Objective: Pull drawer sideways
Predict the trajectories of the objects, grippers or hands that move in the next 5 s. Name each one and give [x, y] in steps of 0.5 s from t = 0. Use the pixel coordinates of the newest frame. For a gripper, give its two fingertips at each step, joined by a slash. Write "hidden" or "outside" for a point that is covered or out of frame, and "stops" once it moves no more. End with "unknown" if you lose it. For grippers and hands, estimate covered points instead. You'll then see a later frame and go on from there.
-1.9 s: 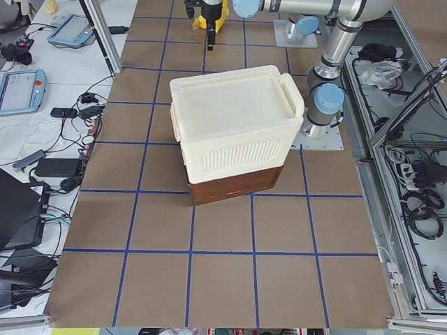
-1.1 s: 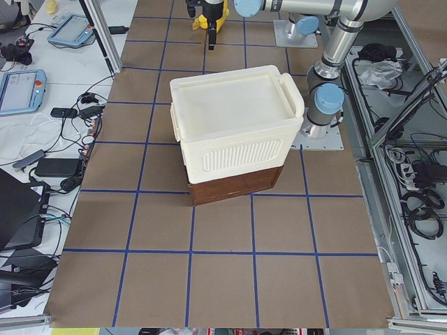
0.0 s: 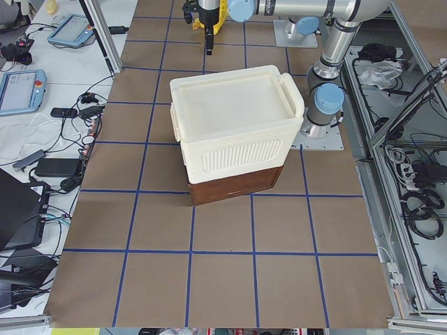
black two-finger gripper: [209, 54]/[209, 52] [211, 72]/[210, 69] [212, 89]/[211, 86] [214, 102]/[212, 100] [216, 110]/[212, 109] [217, 116]/[212, 117] [218, 120]/[212, 120] [217, 118]/[212, 119] [216, 116]/[212, 116] stops

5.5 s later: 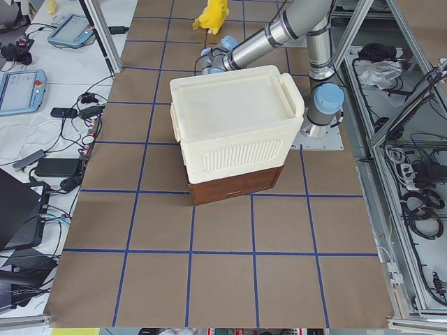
black two-finger gripper: [214, 111]/[212, 112] [214, 109]/[211, 110] [214, 107]/[211, 108] [214, 105]/[211, 106] [213, 103]/[210, 104] [213, 101]/[210, 102] [212, 99]/[209, 100] [212, 98]/[209, 98] [212, 96]/[208, 97] [212, 94]/[207, 95] [212, 82]/[209, 81]

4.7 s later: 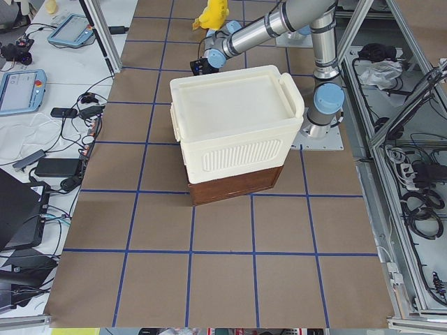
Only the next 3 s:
black two-finger gripper: [212, 94]/[207, 94] [211, 74]/[210, 72] [211, 55]/[214, 50] [219, 44]/[219, 42] [218, 45]/[218, 42] stops

